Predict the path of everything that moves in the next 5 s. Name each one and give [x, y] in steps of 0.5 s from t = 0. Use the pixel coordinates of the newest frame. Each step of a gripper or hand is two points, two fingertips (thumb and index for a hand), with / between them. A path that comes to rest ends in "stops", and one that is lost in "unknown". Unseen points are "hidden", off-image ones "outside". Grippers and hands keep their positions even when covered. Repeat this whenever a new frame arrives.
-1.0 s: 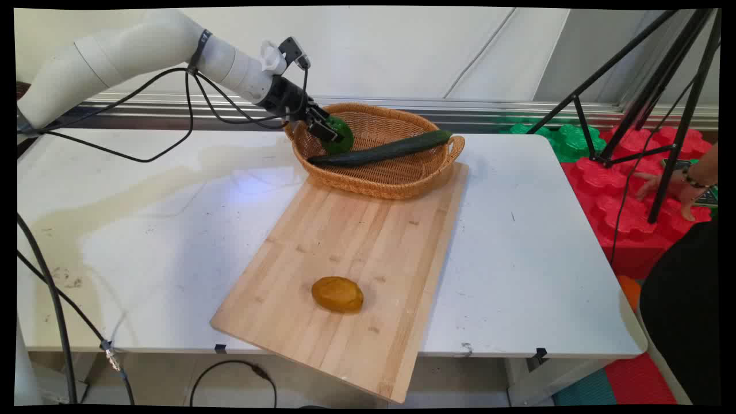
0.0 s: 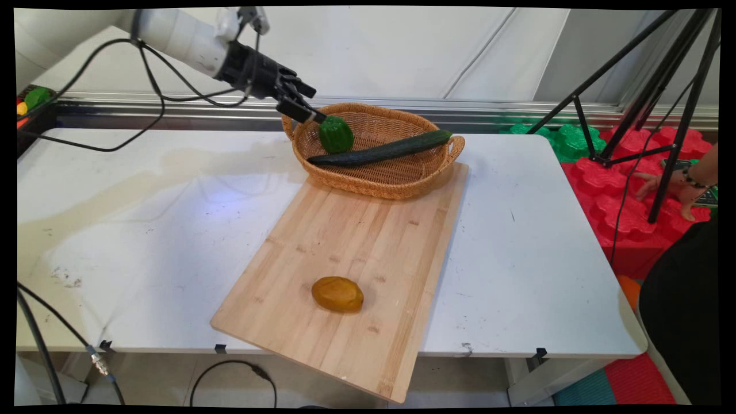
robot gripper: [324, 120]/[315, 93] [304, 108]/[297, 81] [287, 103]/[284, 74] [282, 116]/[283, 83] [281, 170]/[291, 130] [292, 214]/[304, 171] [305, 259]/[319, 213] [313, 291]/[328, 245] [323, 307]/[339, 261] [333, 310]/[344, 270] [339, 305]/[343, 271]
human hand: [693, 220]/[637, 197] [693, 220]/[637, 197] [693, 220]/[636, 192] [693, 220]/[634, 175] stops

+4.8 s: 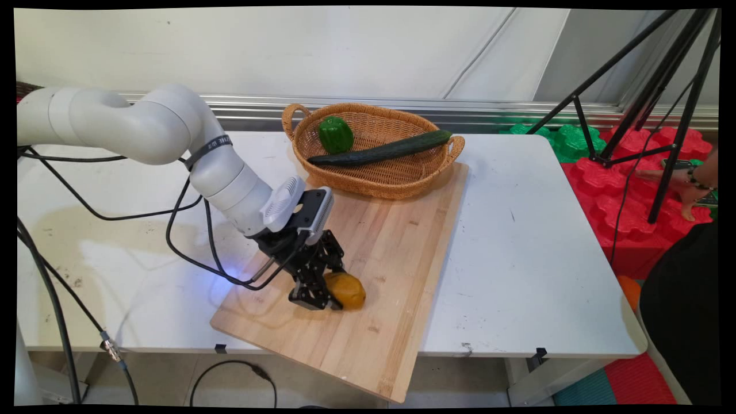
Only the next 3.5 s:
yellow-brown potato: [343, 291] [340, 285] [338, 278] [327, 248] [317, 209] [314, 152] [324, 120] [339, 117]
robot gripper: [340, 307]/[344, 274] [338, 302]/[342, 268] [336, 298]/[339, 262] [325, 267]/[325, 232] [317, 228]/[312, 194] [317, 170]/[305, 139] [329, 136]/[315, 111] [345, 131]/[330, 110]

